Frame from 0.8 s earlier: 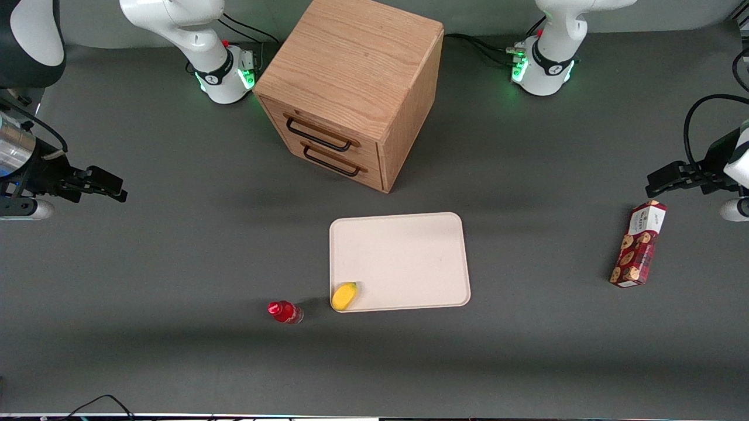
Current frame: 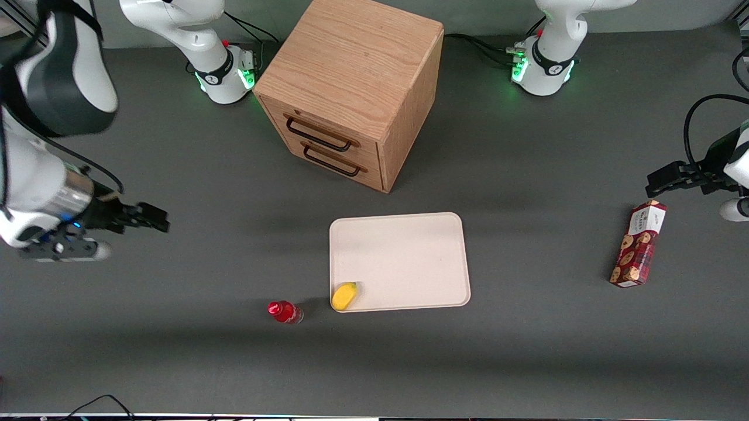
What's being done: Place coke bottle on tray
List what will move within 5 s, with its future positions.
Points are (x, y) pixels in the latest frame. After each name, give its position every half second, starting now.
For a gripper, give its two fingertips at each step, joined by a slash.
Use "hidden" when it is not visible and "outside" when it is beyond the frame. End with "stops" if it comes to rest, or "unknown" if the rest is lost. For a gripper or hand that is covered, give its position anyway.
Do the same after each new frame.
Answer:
red-capped coke bottle: (286, 312) (286, 312) (286, 312) (286, 312) (286, 312) (287, 313) (284, 309) (267, 271) (305, 248) (341, 244) (344, 248)
gripper: (125, 229)/(166, 228) (202, 287)/(240, 289) (261, 303)/(298, 303) (256, 311)/(293, 310) (261, 313)/(296, 312) (274, 314)/(288, 314) (274, 311)/(287, 312) (237, 272)/(253, 274) (289, 230)/(304, 234) (334, 242)/(348, 246) (339, 251)/(351, 254)

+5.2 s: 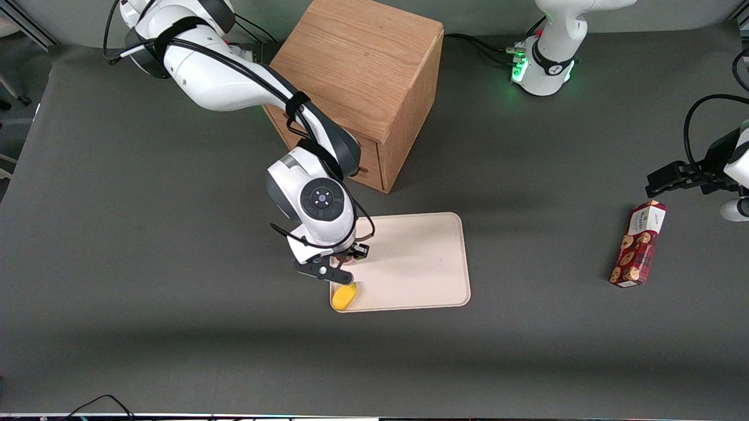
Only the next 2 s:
gripper: (337, 252)/(350, 255) (327, 252)/(354, 260) (259, 253)/(299, 258) (141, 226)/(184, 227) (101, 212)/(142, 215)

